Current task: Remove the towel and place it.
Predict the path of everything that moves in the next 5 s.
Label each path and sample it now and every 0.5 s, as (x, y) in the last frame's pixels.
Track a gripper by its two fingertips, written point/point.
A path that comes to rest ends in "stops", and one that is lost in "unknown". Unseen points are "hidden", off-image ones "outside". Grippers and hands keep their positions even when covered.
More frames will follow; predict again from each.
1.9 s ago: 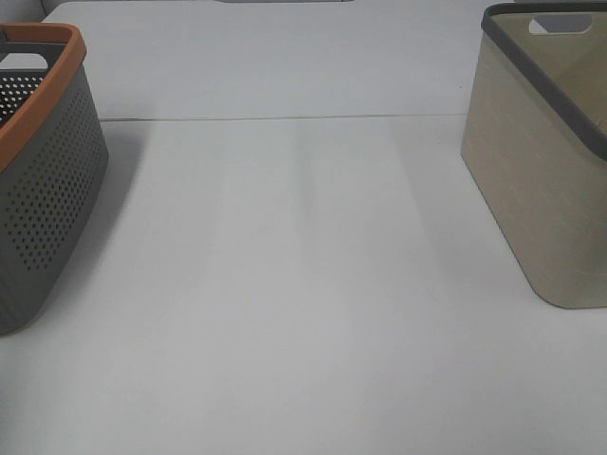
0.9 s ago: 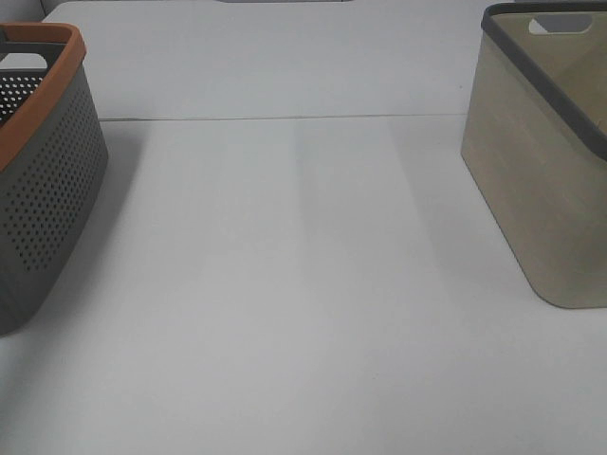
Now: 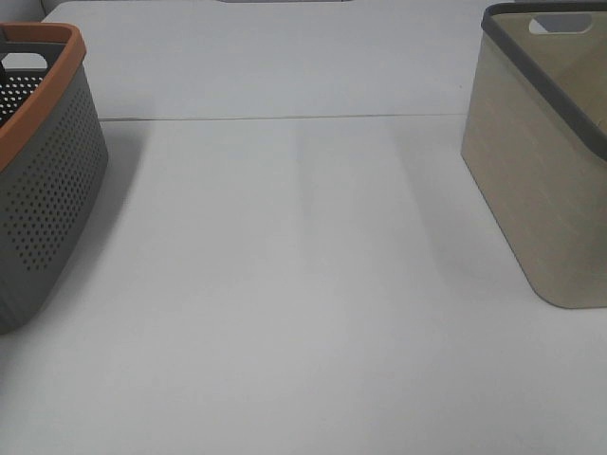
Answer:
brown towel: hidden hidden hidden (2, 114) (14, 69) (78, 34) (208, 36) (316, 58) (344, 71) (356, 78) (352, 80)
right gripper: outside outside outside outside outside outside outside outside outside (431, 105)/(444, 85) (369, 136)/(408, 118)

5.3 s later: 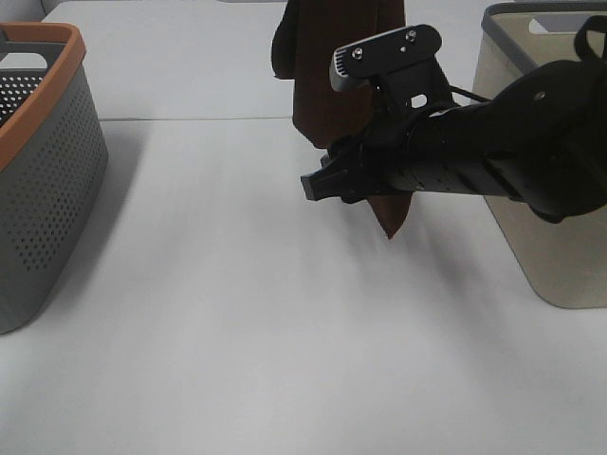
brown towel: (349, 81) (308, 74) (329, 77) (329, 79) (325, 88) (272, 100) (275, 119) (295, 107) (296, 72) (293, 75) (295, 105)
right gripper: (327, 156)/(384, 139) (297, 142)/(366, 131) (313, 129)/(365, 113) (311, 106)/(343, 95) (310, 110)/(324, 105) (295, 128)/(302, 124) (345, 66)/(352, 65) (382, 23)/(390, 24) outside outside (397, 82)/(403, 83)

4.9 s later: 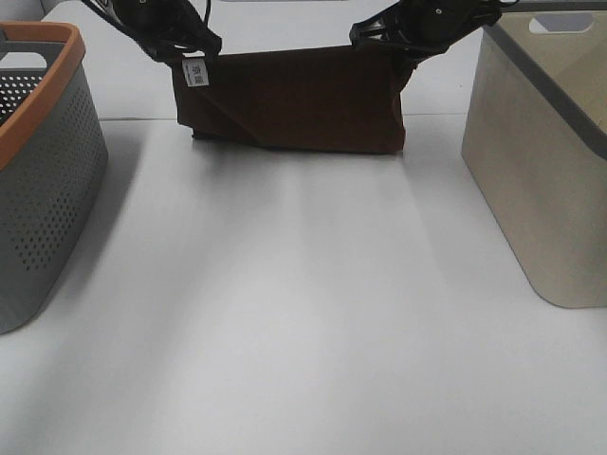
brown towel: (294, 100) (298, 133) (300, 158) (290, 187) (297, 206) (293, 228) stops
left gripper: (165, 62)/(172, 64) (158, 116)/(165, 116) (168, 177)/(175, 177) (146, 225)/(153, 226) (149, 237)/(161, 241) (119, 222)/(176, 253) (48, 92)/(108, 120) (0, 0)/(60, 25) outside outside outside
right gripper: (396, 76)/(403, 77) (399, 119)/(406, 119) (410, 153)/(416, 153) (407, 211)/(415, 211) (396, 229)/(442, 227) (383, 227)/(434, 230) (405, 130)/(463, 136) (422, 60)/(484, 69) outside outside outside

